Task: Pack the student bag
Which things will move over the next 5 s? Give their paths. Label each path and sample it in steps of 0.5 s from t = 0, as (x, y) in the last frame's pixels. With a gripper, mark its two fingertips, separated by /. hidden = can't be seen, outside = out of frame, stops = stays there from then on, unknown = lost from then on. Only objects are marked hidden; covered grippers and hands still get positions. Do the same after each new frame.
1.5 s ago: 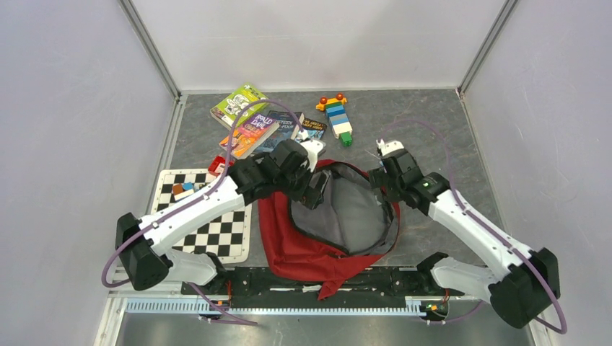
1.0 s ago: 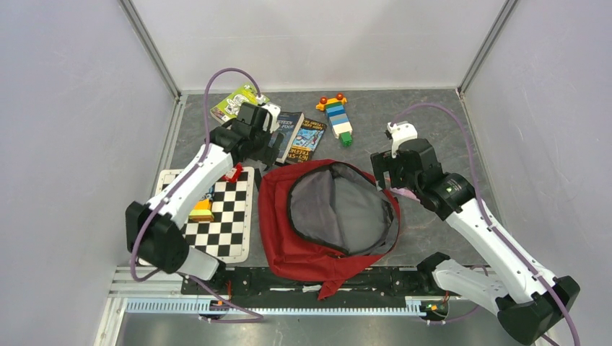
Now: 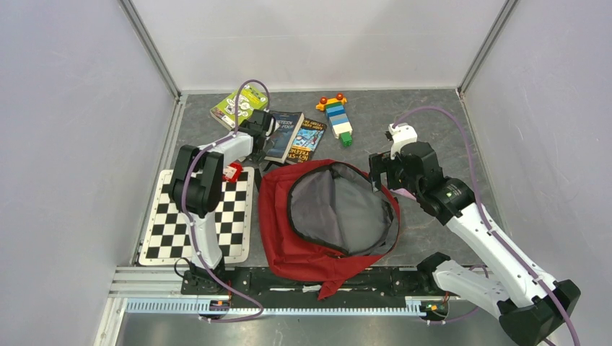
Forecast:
orange book: hidden hidden hidden hidden (303, 123) (318, 135) (330, 132) (382, 144) (389, 156) (388, 167) (368, 177)
robot's left gripper: (233, 146)/(250, 159) (239, 152)/(240, 153) (230, 134)/(232, 135) (262, 137)/(263, 137) (290, 159)/(290, 160) (298, 175)/(298, 176) (300, 157)/(304, 175) (300, 187)/(323, 192) (314, 202)/(339, 208) (316, 203)/(325, 206) (303, 202)/(303, 202)
robot's right gripper: (371, 174)/(399, 166) (372, 173)/(400, 166) (374, 168)/(402, 160) (348, 166)/(370, 153) (329, 158)/(342, 141) (326, 154)/(326, 135) (331, 141)/(332, 139) (385, 149)/(388, 148) (399, 160)/(402, 159) (391, 170)/(394, 169) (362, 191)/(365, 191)

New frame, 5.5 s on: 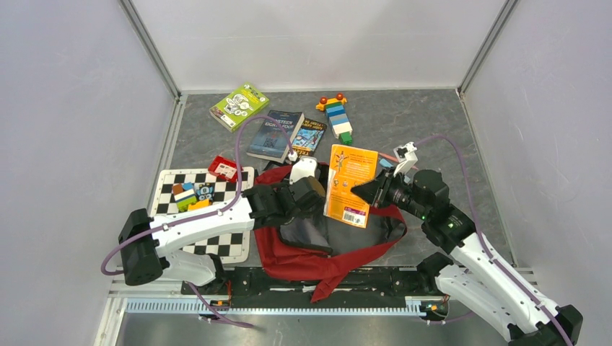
orange book: (351, 185) (335, 203) (331, 219) (326, 220) (321, 222) (319, 223) hidden hidden hidden hidden hidden
robot's left gripper: (306, 204)/(306, 204) (307, 202)/(307, 202) (306, 200)/(306, 200) (308, 200)/(308, 200) (306, 198)/(306, 198) (307, 199)/(307, 199) (307, 200)/(307, 200) (272, 177)/(300, 180) (231, 134)/(254, 130) (209, 117)/(227, 109) (211, 111)/(226, 101)
robot's right gripper: (353, 189)/(354, 188) (337, 207)/(339, 207) (334, 227)/(336, 227) (319, 223)/(320, 223) (318, 223)/(333, 220) (324, 222)/(330, 220) (312, 222)/(317, 220) (331, 206)/(352, 196) (339, 188)/(363, 176) (341, 178)/(367, 167) (332, 177)/(357, 167)

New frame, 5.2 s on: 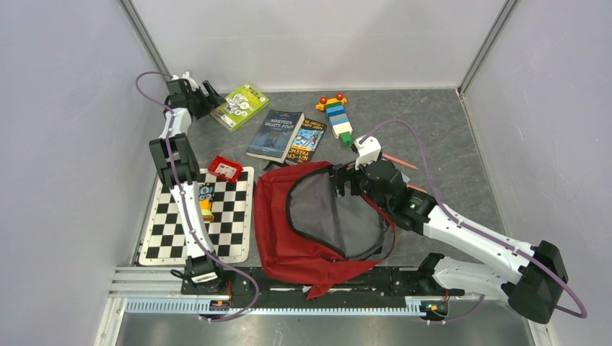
green book: (239, 107) (243, 107) (239, 110) (247, 123) (277, 153) (290, 167) (287, 169) (293, 161) (322, 144) (360, 144) (385, 148)
robot's left gripper: (214, 110)/(227, 102) (222, 111)/(222, 111) (224, 110)/(224, 110) (231, 102)/(231, 102) (270, 152)/(270, 152) (267, 160)/(267, 160) (266, 165)/(266, 165) (265, 169)/(265, 169) (275, 184)/(285, 169) (284, 202)/(303, 196) (321, 206)/(348, 210)
robot's right gripper: (331, 177)/(357, 166) (332, 173)/(358, 162) (338, 171)/(365, 162) (335, 170)/(360, 164) (326, 183)/(344, 188) (310, 188)/(321, 200) (291, 175)/(299, 191) (293, 171)/(296, 174) (317, 163)/(321, 164) (372, 155)/(379, 154) (388, 164)/(395, 163)

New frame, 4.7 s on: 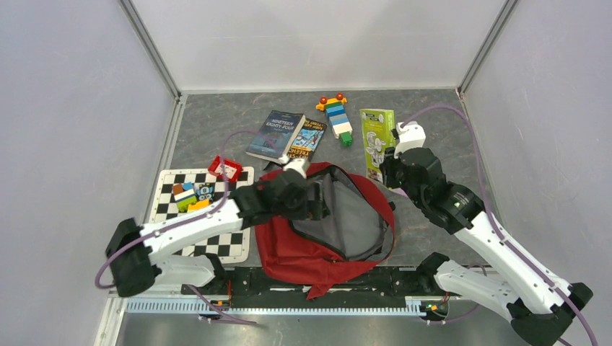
red backpack: (323, 224) (323, 224) (324, 224) (324, 224) (323, 223) (318, 223) (313, 223) (309, 223) stops
green book: (380, 148) (390, 148) (380, 159) (361, 180) (346, 199) (341, 199) (329, 202) (318, 205) (314, 213) (313, 217) (299, 215)
robot's left gripper: (303, 211)/(328, 212) (315, 207)/(343, 213) (319, 208)/(325, 210) (304, 205)/(304, 205) (306, 205)/(306, 205) (292, 198)/(292, 198) (293, 199)/(293, 199) (291, 192)/(291, 192) (288, 187)/(288, 187) stops
robot's right gripper: (382, 164)/(389, 163) (391, 167)/(398, 165) (386, 174)/(393, 172) (360, 203)/(365, 202) (348, 215)/(352, 215) (345, 216)/(349, 217) (331, 209)/(335, 210) (322, 223)/(325, 224) (316, 230)/(320, 230) (317, 235)/(321, 235) (300, 235)/(304, 235)

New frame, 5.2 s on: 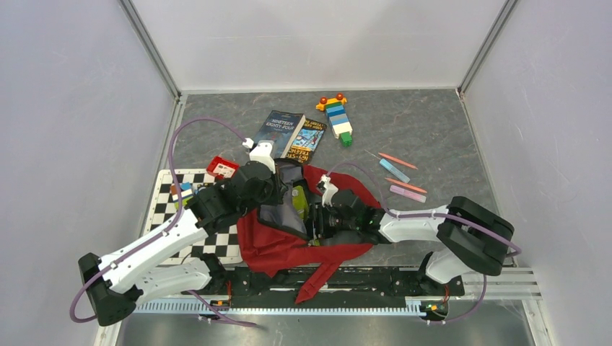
dark blue Nineteen Eighty-Four book: (275, 136) (275, 136) (275, 136) (275, 136) (275, 136) (275, 136) (274, 136) (270, 137) (275, 135) (292, 139) (300, 172)
robot's left gripper: (287, 186)/(287, 186) (284, 186)/(284, 186) (284, 187)/(284, 187) (280, 202)/(291, 203) (268, 150)/(295, 153) (280, 131)/(302, 139) (283, 128)/(302, 138) (288, 132)/(288, 132) (280, 131)/(280, 131) (274, 120)/(274, 120) (280, 159)/(280, 159)
robot's right gripper: (297, 234)/(306, 233) (308, 225)/(316, 221) (290, 231)/(292, 230) (306, 210)/(325, 198) (346, 174)/(373, 165) (341, 184)/(365, 175) (341, 186)/(366, 176) (343, 188)/(367, 179) (346, 187)/(370, 179) (345, 183)/(368, 171) (332, 185)/(346, 163)

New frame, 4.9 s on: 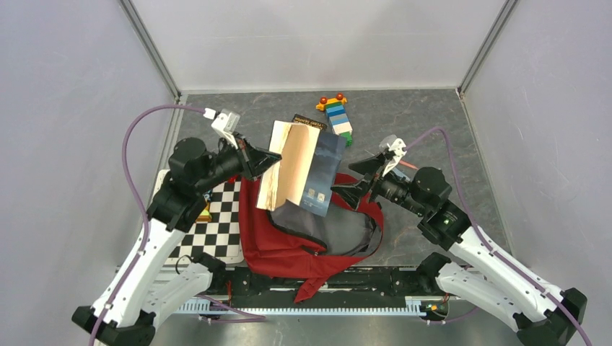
dark blue Nineteen Eighty-Four book: (300, 168) (299, 181) (297, 188) (293, 187) (293, 180) (297, 172) (299, 181) (297, 181) (306, 174) (334, 171) (368, 180)
robot's left gripper: (279, 154)/(279, 154) (276, 164)/(276, 164) (277, 172)/(277, 172) (279, 175)/(279, 175) (278, 172)/(278, 172) (278, 160)/(286, 178) (283, 174)/(284, 176) (283, 178)/(284, 181) (284, 176)/(285, 180) (264, 185)/(284, 184) (296, 196)/(325, 202)
robot's right gripper: (332, 185)/(348, 165) (349, 177)/(365, 156) (319, 188)/(328, 166) (312, 186)/(310, 158) (307, 178)/(304, 168) (304, 172)/(305, 168) (306, 177)/(307, 174) (312, 188)/(312, 170) (314, 181)/(313, 179) (350, 171)/(353, 170) (376, 181)/(380, 180)

